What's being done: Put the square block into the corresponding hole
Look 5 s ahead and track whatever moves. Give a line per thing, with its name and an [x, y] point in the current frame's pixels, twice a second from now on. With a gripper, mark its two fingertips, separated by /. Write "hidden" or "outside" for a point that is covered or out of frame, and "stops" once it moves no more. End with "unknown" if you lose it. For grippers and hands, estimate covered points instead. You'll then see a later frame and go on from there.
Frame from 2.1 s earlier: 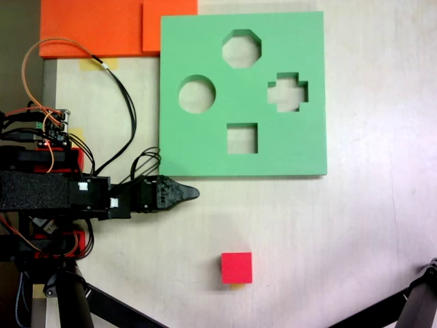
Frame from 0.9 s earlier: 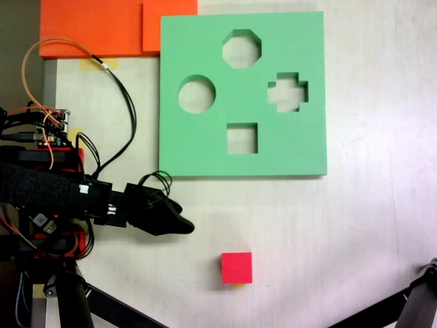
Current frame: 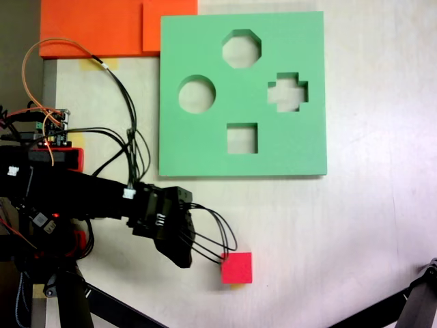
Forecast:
red square block: [236, 268] [236, 268] [236, 268] [236, 264] [232, 256] [224, 245] [230, 176] [247, 141] [243, 134] [243, 130] [243, 129]
black robot gripper: [186, 219]/[186, 266] [227, 238]/[221, 300] [235, 246]/[229, 304] [236, 247]/[232, 287] [231, 239]/[229, 269] [223, 228]/[221, 259] [229, 157]/[227, 188] [244, 122]/[242, 153] [241, 114]/[239, 145] [240, 110]/[238, 141] [240, 109]/[238, 141]

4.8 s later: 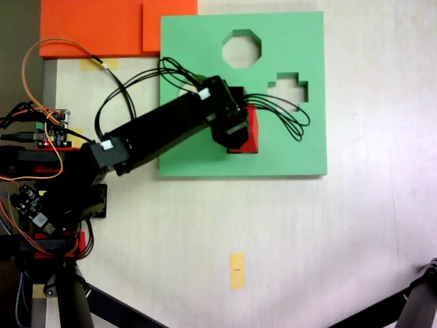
black robot gripper: [240, 109]/[238, 141] [240, 109]/[238, 141] [236, 108]/[234, 140] [237, 108]/[235, 140] [239, 111]/[236, 142] [239, 114]/[238, 159] [225, 124]/[226, 190] [202, 148]/[206, 209] [200, 171]/[202, 202] [197, 195]/[199, 195] [197, 197]/[199, 197]

